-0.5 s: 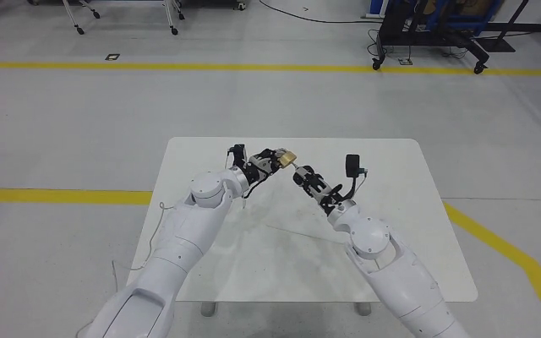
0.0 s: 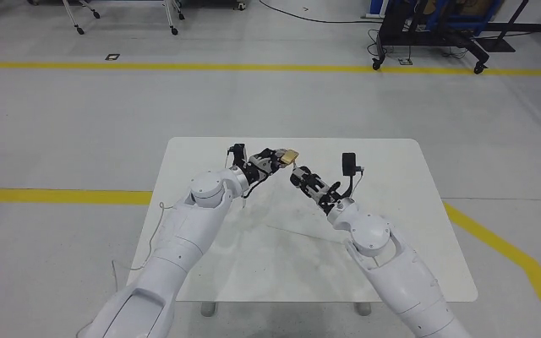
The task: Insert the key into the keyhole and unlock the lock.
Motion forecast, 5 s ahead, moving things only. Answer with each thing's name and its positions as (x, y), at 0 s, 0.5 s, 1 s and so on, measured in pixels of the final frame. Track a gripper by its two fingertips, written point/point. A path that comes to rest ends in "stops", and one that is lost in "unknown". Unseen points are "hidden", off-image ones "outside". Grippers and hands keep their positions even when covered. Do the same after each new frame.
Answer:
robot's left gripper: (287, 151)/(287, 150) (288, 153)/(288, 152) (291, 157)/(291, 156) (294, 160)/(294, 160) (288, 153)/(288, 153) (288, 143)/(288, 142) (290, 142)/(290, 141) stops
robot's right gripper: (294, 169)/(294, 169) (297, 177)/(297, 177) (294, 176)/(294, 176) (297, 175)/(297, 175) (294, 167)/(299, 180) (311, 158)/(298, 185) (295, 164)/(287, 180) (297, 161)/(291, 171) (298, 165)/(298, 165) (307, 165)/(306, 166) (310, 165)/(306, 170)

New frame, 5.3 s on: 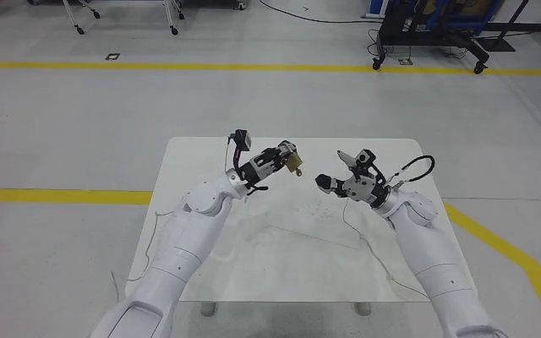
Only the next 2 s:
brass padlock: (292, 160) (303, 196) (300, 204) (293, 203) (293, 203)
small metal key: (298, 171) (304, 208) (302, 215) (294, 213) (294, 213)
robot's left gripper: (294, 144)/(294, 144) (309, 185)/(309, 185) (297, 196)/(306, 194) (279, 164)/(299, 150) (236, 129)/(260, 125)
robot's right gripper: (341, 150)/(316, 181) (381, 145)/(349, 178) (381, 145)/(349, 178) (381, 145)/(349, 178) (442, 127)/(405, 151)

